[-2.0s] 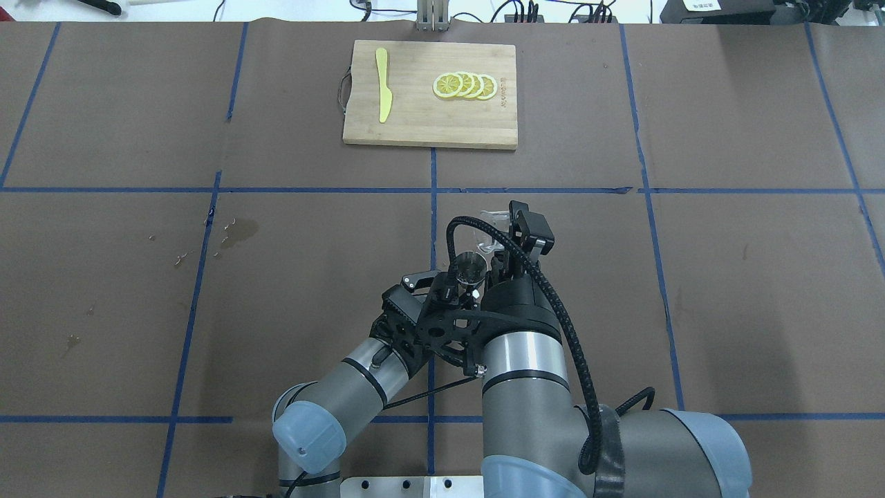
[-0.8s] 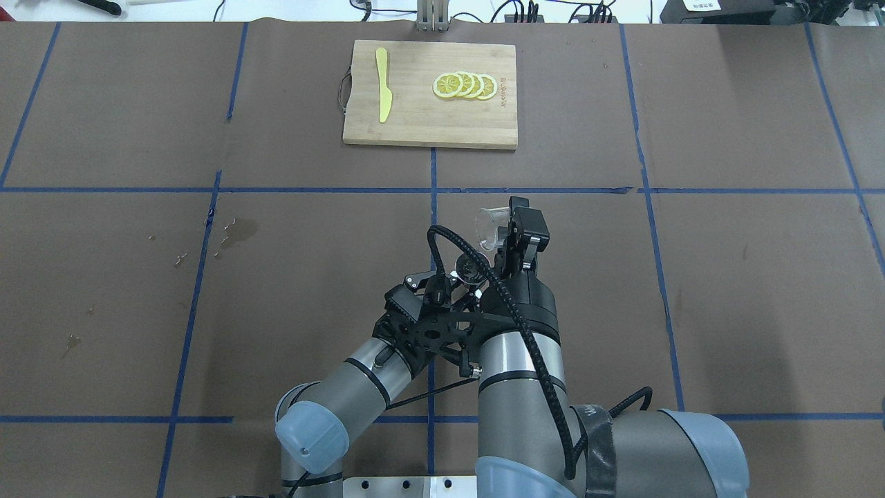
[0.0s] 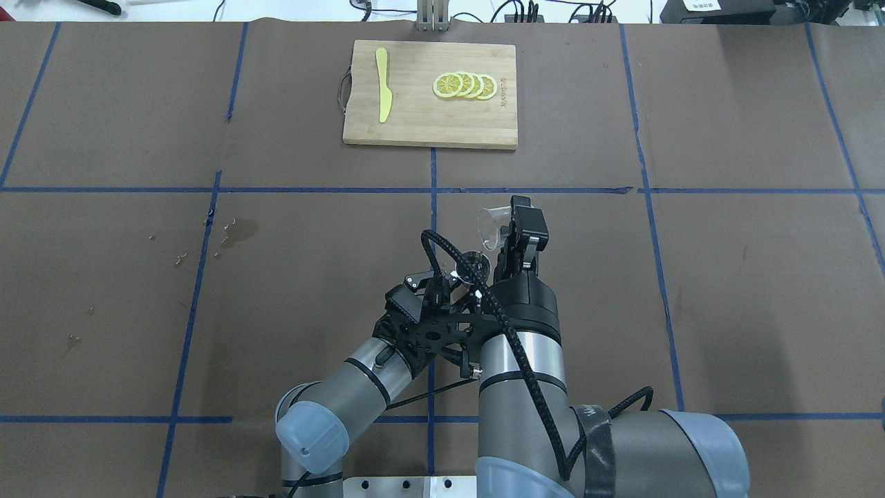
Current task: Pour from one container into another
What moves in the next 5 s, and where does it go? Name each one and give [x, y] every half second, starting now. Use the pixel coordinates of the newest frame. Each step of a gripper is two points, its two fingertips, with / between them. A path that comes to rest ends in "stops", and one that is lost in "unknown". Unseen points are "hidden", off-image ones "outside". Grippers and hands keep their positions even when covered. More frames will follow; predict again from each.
steel jigger: [472, 273] [471, 273] [470, 273] [464, 272] [450, 271] [427, 266] [366, 263] [216, 275] [94, 275] [57, 279] [49, 290]
clear glass cup: [499, 228] [496, 226] [494, 223] [499, 220] [526, 222] [593, 238] [636, 252] [651, 257] stops
robot's left gripper: [475, 271]/[485, 280] [475, 271]/[485, 279] [475, 270]/[485, 279] [472, 270]/[482, 279] [456, 268]/[466, 277] [435, 262]/[445, 270] [354, 258]/[365, 266] [204, 272]/[214, 280] [97, 262]/[110, 269] [71, 268]/[84, 272] [60, 281]/[72, 285]
robot's right gripper: [507, 225]/[517, 196] [502, 223]/[512, 194] [493, 219]/[507, 190] [489, 216]/[514, 191] [509, 218]/[547, 205] [572, 232]/[610, 229] [619, 246]/[654, 244] [626, 250]/[661, 247] stops

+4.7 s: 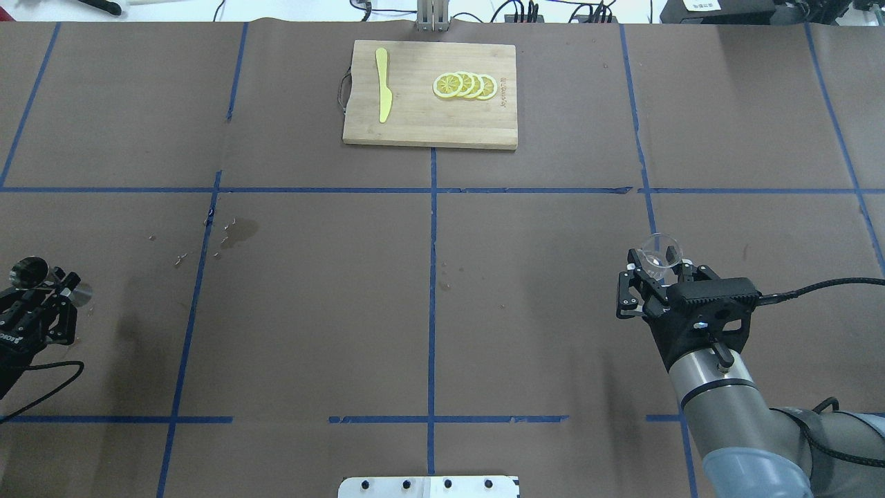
steel jigger: [50, 281] [48, 295] [52, 307] [68, 315] [83, 322] [92, 326] [94, 328] stops
robot's left gripper: [65, 270]/[77, 274] [59, 289]/[71, 292] [71, 299]/[82, 303] [87, 307]/[99, 310] [101, 312]/[113, 315] [106, 314]/[117, 317] [107, 316]/[119, 319] [109, 318]/[120, 321] [109, 319]/[121, 323] [95, 319]/[132, 331] [88, 322]/[135, 337]

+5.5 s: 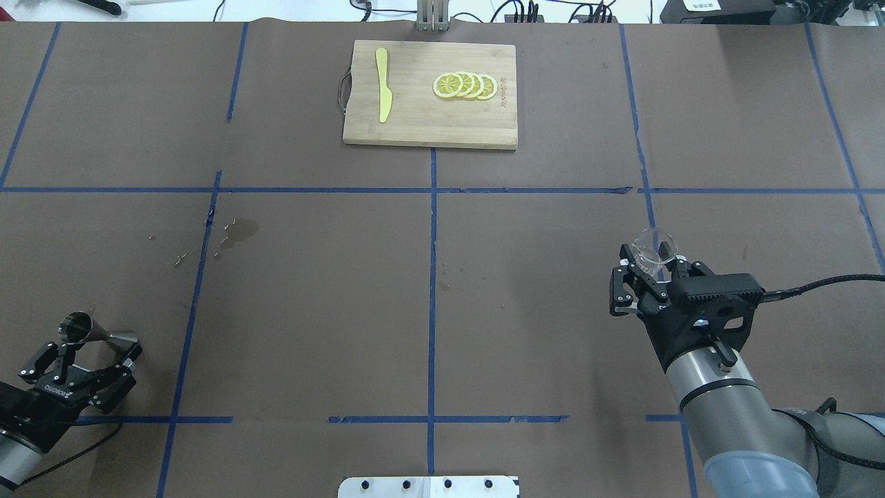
clear glass cup: [651, 255] [653, 253] [652, 254] [651, 255] [650, 256] [648, 258] [639, 261] [637, 265] [642, 271] [660, 279] [675, 283]
robot's left gripper: [94, 328]/[138, 345] [88, 333]/[130, 354] [80, 346]/[118, 371] [45, 356]/[80, 385] [3, 348]/[37, 376] outside outside outside outside outside outside
robot's right gripper: [624, 246]/[659, 244] [623, 246]/[658, 243] [623, 246]/[658, 243] [623, 246]/[658, 244] [623, 247]/[658, 244] [621, 249]/[656, 247] [611, 252]/[645, 250] [609, 257]/[642, 255] [618, 264]/[648, 262] [641, 270]/[670, 269] [653, 272]/[681, 271]

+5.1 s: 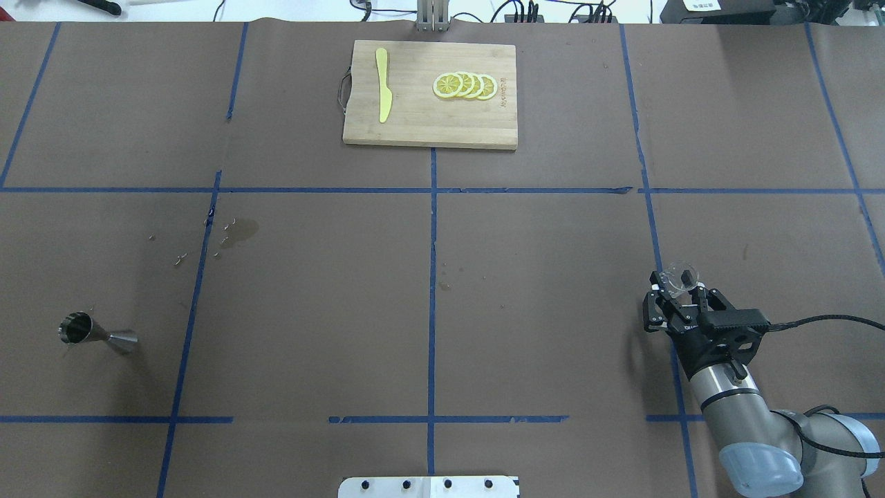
robot's right gripper: [655, 273]/[683, 272] [662, 275]/[689, 274] [665, 275]/[692, 274] [666, 275]/[694, 275] [669, 278]/[698, 277] [666, 279]/[703, 278] [670, 289]/[720, 285] [700, 317]/[750, 309] [736, 330]/[787, 320] [789, 312]/[840, 301] [881, 295]/outside

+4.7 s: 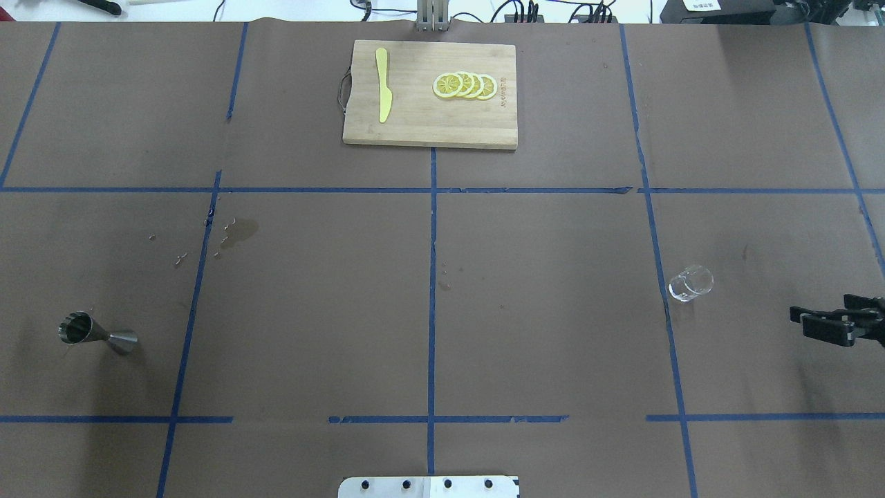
robot's right gripper: [817, 308]/[868, 296] outside outside outside outside outside outside outside outside outside outside

